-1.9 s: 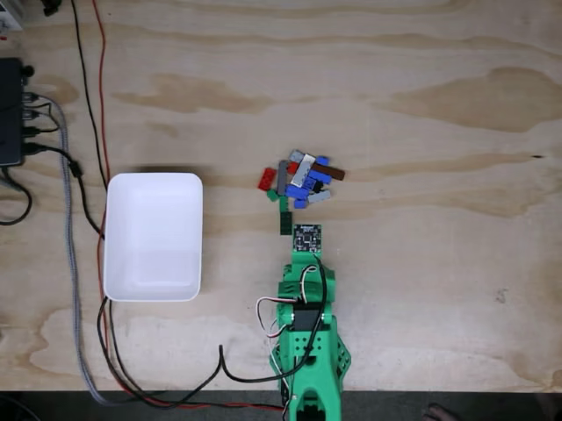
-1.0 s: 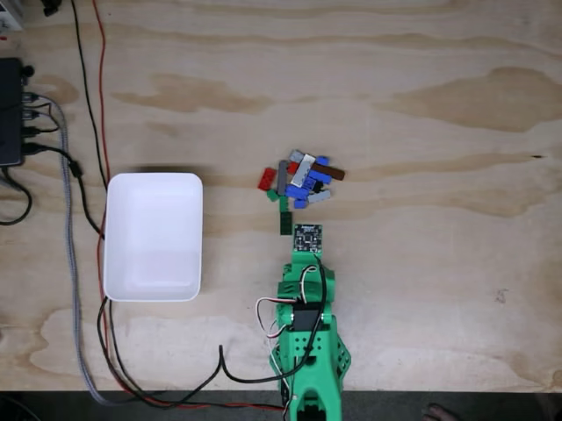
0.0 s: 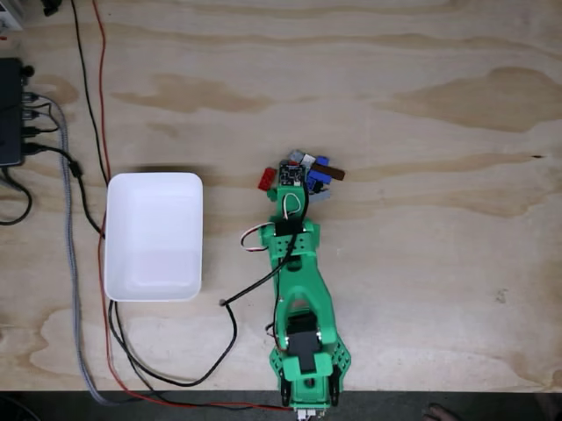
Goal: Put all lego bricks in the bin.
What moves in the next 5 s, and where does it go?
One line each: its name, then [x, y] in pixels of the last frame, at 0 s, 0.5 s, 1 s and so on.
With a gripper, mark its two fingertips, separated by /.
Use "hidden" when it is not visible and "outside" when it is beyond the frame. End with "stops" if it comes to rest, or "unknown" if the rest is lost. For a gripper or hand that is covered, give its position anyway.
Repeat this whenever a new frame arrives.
gripper: [299, 232]/[281, 230] [280, 209]/[274, 208] [214, 236]/[208, 235] [169, 242]/[142, 240] [268, 216]/[251, 210] [285, 205]/[270, 199] [280, 195]/[272, 192] [248, 189]/[245, 188] [167, 241]/[154, 238] [232, 198]/[197, 185] [281, 193]/[256, 179]

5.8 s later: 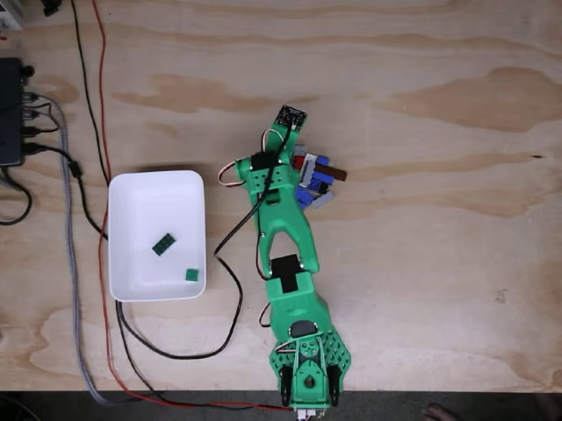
blue square brick: [299, 205] [299, 205] [299, 205] [299, 205] [299, 205] hidden [297, 196] hidden hidden hidden [292, 192]
gripper: [280, 185]/[276, 183] [194, 225]/[189, 223] [179, 227]/[141, 218] [288, 201]/[268, 192] [292, 217]/[270, 211] [297, 205]/[291, 204] [278, 214]/[261, 209] [302, 207]/[284, 198] [296, 197]/[288, 193] [244, 207]/[235, 204] [172, 239]/[143, 235]

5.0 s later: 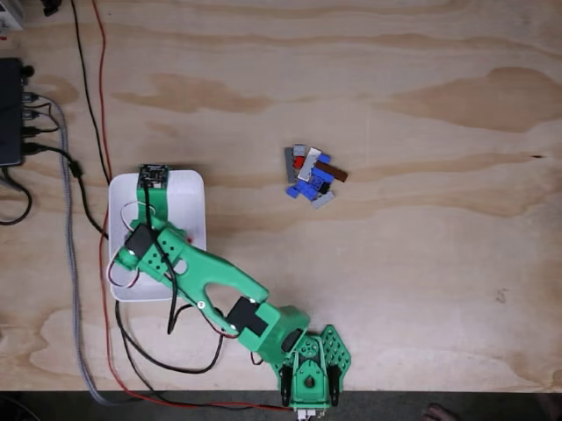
blue square brick: [292, 192] [292, 192] hidden hidden hidden hidden [140, 232] [140, 232] [140, 232] [140, 232] hidden
gripper: [172, 239]/[143, 235] [287, 210]/[266, 199] [300, 207]/[282, 195] [303, 194]/[297, 190] [245, 192]/[239, 190] [170, 236]/[142, 230] [316, 218]/[292, 200] [327, 215]/[311, 197] [343, 206]/[341, 204] [211, 217]/[208, 215] [184, 230]/[154, 219]

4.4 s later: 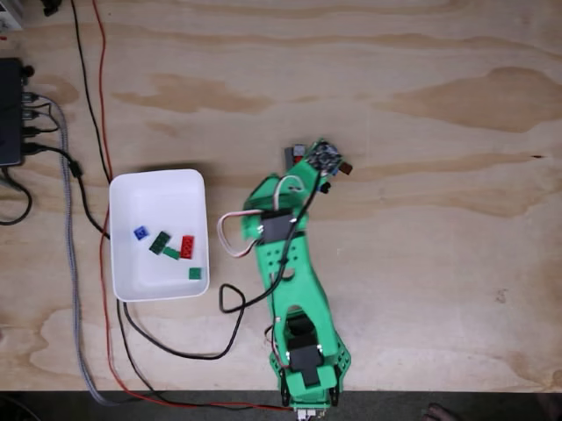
long dark gray brick: [290, 165] [290, 165] [290, 165] hidden hidden hidden hidden [178, 233] stops
red square brick: [299, 162] [299, 162] [299, 162] hidden [315, 160] [316, 161] [316, 161] [316, 161] hidden hidden [316, 161]
long white lego plate: hidden [312, 159] hidden [312, 159] [325, 151] [327, 150] [327, 150] [327, 150] hidden hidden [327, 150]
light gray rectangular brick: hidden [313, 161] hidden [313, 161] [326, 152] [328, 152] [328, 152] [328, 152] hidden hidden [330, 151]
light gray square brick: [299, 150] [299, 150] [299, 150] hidden [313, 132] [313, 119] stops
blue rectangular brick: [327, 166] [327, 166] [327, 166] [327, 166] [342, 168] [348, 169] stops
blue square brick: hidden [320, 173] hidden [320, 173] [328, 179] [329, 180] [329, 180] [329, 180] hidden hidden [334, 172]
long brown brick: [336, 163] [336, 163] [336, 163] [336, 163] [349, 163] [356, 163] stops
gripper: [276, 190]/[273, 188] [175, 248]/[146, 241] [306, 206]/[282, 193] [294, 183]/[274, 180] [301, 172]/[298, 172] [204, 185]/[200, 185] [175, 235]/[145, 230] [310, 157]/[285, 145] [325, 199]/[302, 189] [324, 188]/[310, 183] [294, 195]/[289, 193]

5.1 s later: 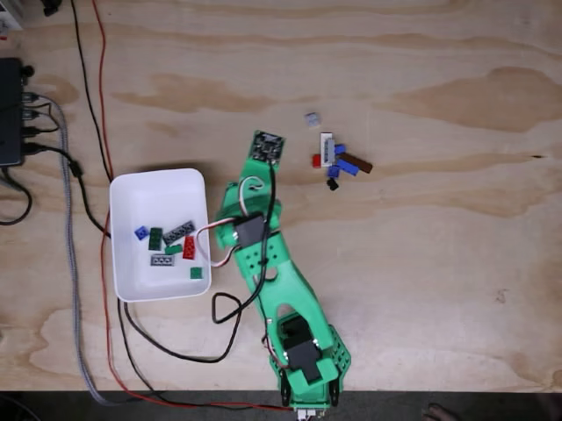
small black brick: [333, 184] [333, 184] [333, 184] hidden hidden hidden hidden hidden hidden hidden [175, 248]
gripper: [249, 191]/[244, 189] [182, 228]/[153, 224] [316, 215]/[290, 203] [333, 194]/[308, 183] [347, 187]/[326, 177] [335, 187]/[333, 186] [331, 195]/[328, 193] [251, 177]/[247, 176] [191, 226]/[167, 222] [327, 198]/[304, 188] [328, 174]/[309, 167]

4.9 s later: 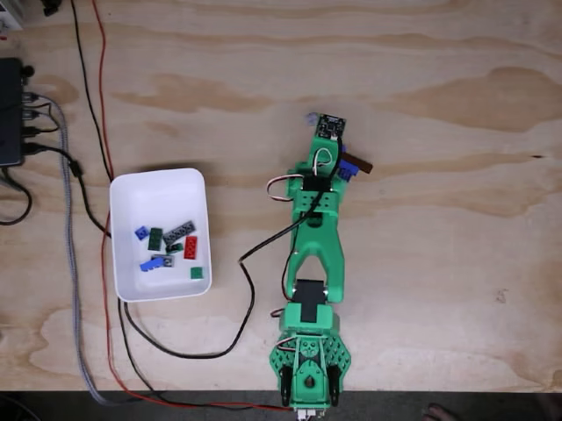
red square brick: hidden hidden [278, 158] hidden [176, 281] stops
light gray rectangular brick: hidden hidden hidden [213, 207] [227, 203] [227, 203] [227, 203] hidden hidden hidden [148, 212]
blue square brick: [339, 149] hidden [344, 130] stops
gripper: [325, 178]/[304, 171] [332, 157]/[321, 154] [306, 155]/[295, 151] [207, 216]/[195, 217] [199, 225]/[161, 227] [291, 216]/[263, 216] [256, 203]/[237, 209] [239, 202]/[235, 203] [264, 162]/[260, 163] [170, 216]/[162, 217] [301, 177]/[279, 171]

